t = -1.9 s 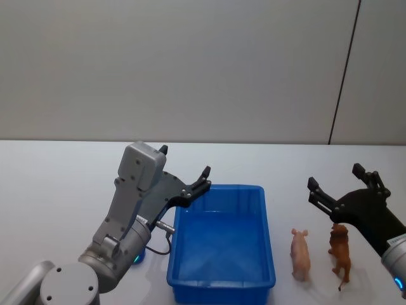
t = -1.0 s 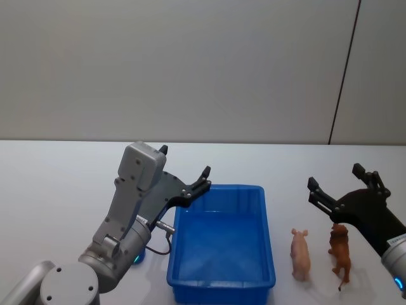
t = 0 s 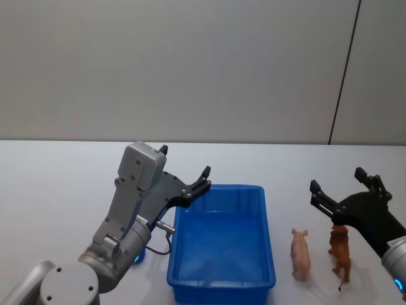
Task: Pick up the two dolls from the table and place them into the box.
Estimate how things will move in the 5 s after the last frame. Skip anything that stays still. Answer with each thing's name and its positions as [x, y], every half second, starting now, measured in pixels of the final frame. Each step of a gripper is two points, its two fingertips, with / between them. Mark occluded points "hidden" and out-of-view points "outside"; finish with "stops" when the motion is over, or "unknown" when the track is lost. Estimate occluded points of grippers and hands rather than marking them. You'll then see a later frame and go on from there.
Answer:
brown toy lion: [340, 250] [340, 250] [340, 250] [340, 250] [340, 250] [340, 249] [345, 234] [328, 211] [295, 198] [248, 217] [216, 239]
robot's right gripper: [312, 187]/[353, 173] [320, 206]/[362, 194] [325, 228]/[365, 218] [324, 245]/[364, 237] [322, 255]/[358, 249] [328, 257]/[345, 254] [338, 245]/[352, 243] [324, 219]/[338, 216] [290, 205]/[303, 200] [245, 211]/[257, 204] [215, 223]/[240, 205]

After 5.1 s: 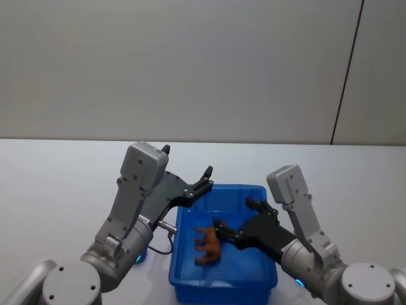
pink toy pig: [300, 255] hidden hidden hidden [300, 255] [300, 255] [299, 253] [298, 229] [271, 234] [237, 247] [204, 261]
robot's right gripper: [214, 223]/[242, 204] [228, 218]/[263, 200] [264, 218]/[302, 204] [287, 233]/[327, 222] [283, 247]/[322, 237] [281, 256]/[314, 248] [289, 258]/[305, 255] [288, 238]/[304, 234] [269, 217]/[284, 212] [229, 225]/[252, 215] [219, 228]/[255, 213]

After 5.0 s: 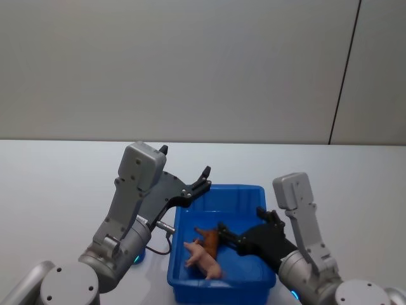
small rounded blue toy: [133, 250] [133, 250] [133, 250] [133, 250] [133, 250] [133, 250] [133, 250] [133, 250] [133, 250] [130, 251] [133, 233]
robot's left gripper: [164, 147]/[205, 167] [164, 147]/[205, 167] [164, 147]/[205, 167] [157, 151]/[198, 168] [135, 172]/[176, 184] [117, 200]/[157, 208] [108, 215]/[146, 221] [111, 223]/[147, 228] [118, 232]/[145, 235] [122, 240]/[136, 241] [125, 224]/[136, 225]
robot's right gripper: [219, 228]/[255, 213] [253, 215]/[291, 202] [289, 210]/[330, 200] [301, 209]/[344, 200] [305, 208]/[348, 199] stops

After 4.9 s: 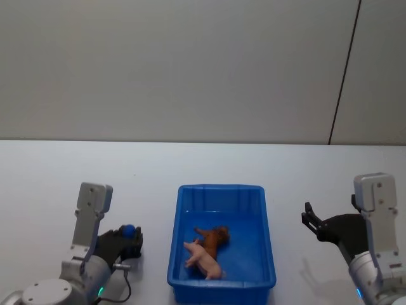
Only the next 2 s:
small rounded blue toy: [129, 240] [147, 206] [177, 188] [234, 239] [244, 266]
robot's left gripper: [123, 229]/[134, 231] [142, 195]/[151, 197] [173, 176]/[178, 178] [204, 167]/[220, 177] [212, 163]/[243, 182]

